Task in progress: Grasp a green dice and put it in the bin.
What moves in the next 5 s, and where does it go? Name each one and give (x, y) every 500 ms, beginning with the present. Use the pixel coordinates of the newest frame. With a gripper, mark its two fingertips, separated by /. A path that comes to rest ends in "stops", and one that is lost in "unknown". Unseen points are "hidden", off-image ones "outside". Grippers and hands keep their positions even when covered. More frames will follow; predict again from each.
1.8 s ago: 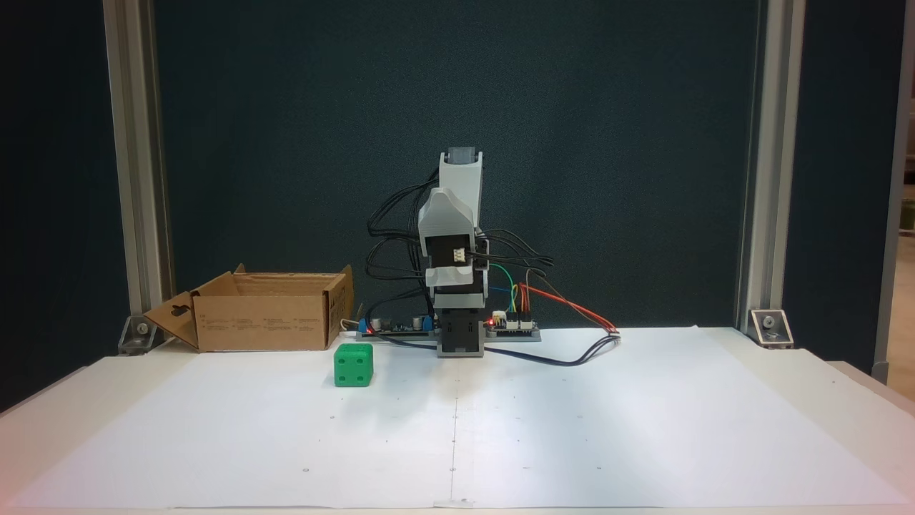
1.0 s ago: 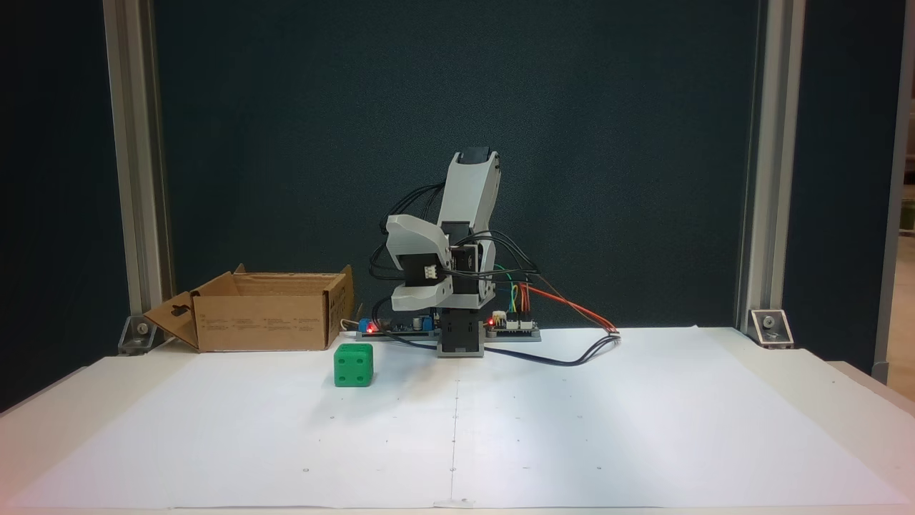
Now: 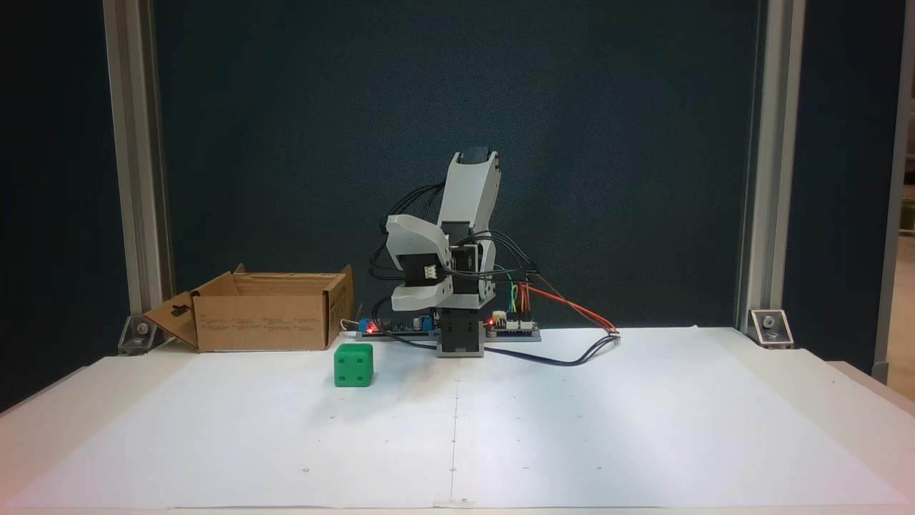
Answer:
gray robot gripper: (393, 220)/(399, 299) (402, 220)/(407, 300) (416, 243)/(425, 318) (405, 229)/(424, 291) (390, 221)/(420, 265) (367, 237)/(407, 249) (379, 251)/(399, 252) (384, 265)/(390, 259) (368, 290)/(380, 285) (354, 315)/(372, 310) (352, 330)/(370, 324)

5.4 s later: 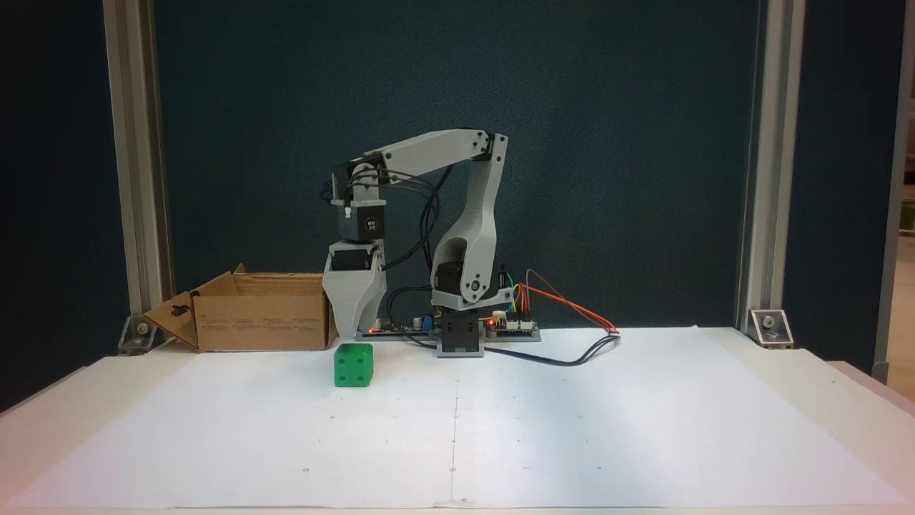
green dice: (353, 365) (353, 365) (353, 365) (353, 364) (348, 351) (321, 288) (294, 224) (263, 270) (266, 289) hidden hidden
gray robot gripper: (346, 339)/(365, 335) (342, 362)/(360, 353) (340, 373)/(360, 363) (340, 385)/(359, 372) (333, 373)/(353, 361) (303, 305)/(334, 302) (273, 238)/(314, 242) (243, 278)/(285, 281) (230, 275)/(272, 286) (171, 184)/(216, 232) (254, 128)/(292, 203)

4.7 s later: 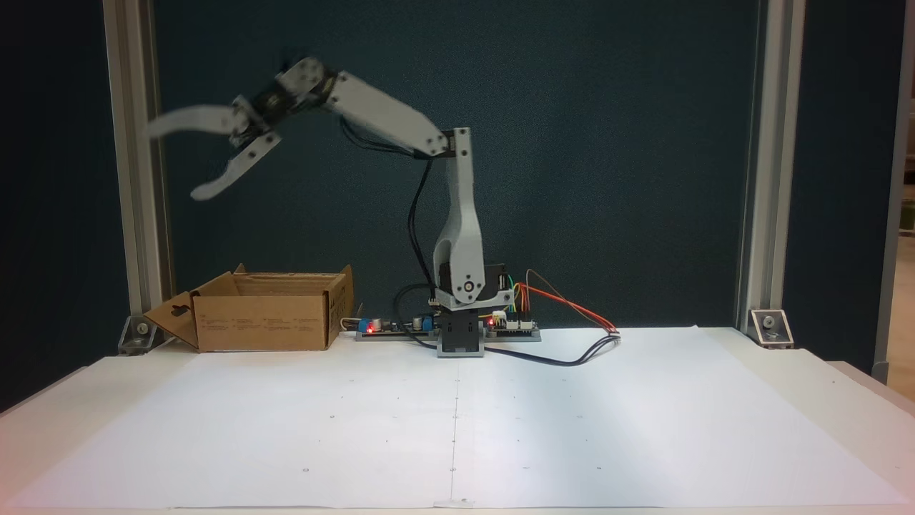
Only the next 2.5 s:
gray robot gripper: (149, 130)/(194, 196) (325, 126)/(357, 207) (405, 213)/(419, 295) (419, 240)/(427, 317) (432, 209)/(432, 280) (437, 183)/(439, 190)

